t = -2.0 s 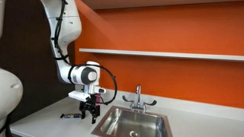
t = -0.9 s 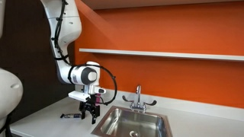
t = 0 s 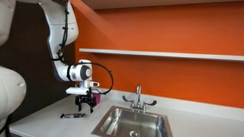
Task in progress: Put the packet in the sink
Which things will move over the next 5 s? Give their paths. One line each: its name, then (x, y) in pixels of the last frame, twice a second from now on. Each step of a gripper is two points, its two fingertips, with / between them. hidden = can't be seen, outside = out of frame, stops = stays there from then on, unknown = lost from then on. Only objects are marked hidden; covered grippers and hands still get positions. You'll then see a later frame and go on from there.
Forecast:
gripper: (92, 112)/(81, 111) (89, 109)/(78, 109) (85, 108)/(73, 108) (83, 109)/(71, 109) (83, 109)/(71, 109) (83, 109)/(71, 110) (80, 111)/(69, 110) (77, 112)/(68, 110) (76, 113)/(70, 109) (75, 113)/(72, 108) (73, 115)/(72, 110)

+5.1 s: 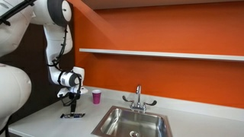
dark snack packet: (73, 116) (73, 116) (73, 116) (73, 116) (73, 116) (74, 116) (74, 113) (75, 110) (73, 110) (76, 111) (79, 112)
gripper: (73, 116)/(72, 110) (73, 118)/(73, 112) (73, 119)/(74, 113) (74, 119)/(74, 115) (74, 118)/(75, 116) (75, 118)/(75, 115) (76, 114)/(77, 112) (77, 111)/(76, 109) (76, 111)/(74, 110) (79, 112)/(76, 111) (82, 113)/(79, 112)

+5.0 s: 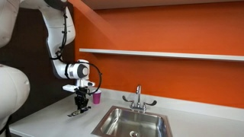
dark snack packet: (79, 112) (84, 112) (91, 114) (98, 114) (99, 114) (103, 116) (110, 119) (117, 122) (120, 126) (121, 129) (123, 132)
gripper: (82, 113)/(79, 112) (87, 113)/(84, 112) (94, 115)/(91, 113) (103, 116)/(99, 114) (102, 116)/(99, 114) (105, 116)/(102, 114) (114, 119)/(111, 117) (120, 124)/(117, 122) (122, 128)/(119, 126) (123, 130)/(120, 128) (125, 133)/(122, 131)

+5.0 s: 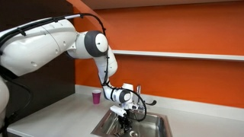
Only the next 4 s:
gripper: (125, 133)/(122, 131) (126, 134)/(123, 131) (129, 132)/(121, 127) (130, 129)/(122, 124) (128, 126)/(119, 122) (124, 124)/(113, 121) (115, 123)/(104, 120) (106, 122)/(94, 120) (99, 123)/(87, 120)

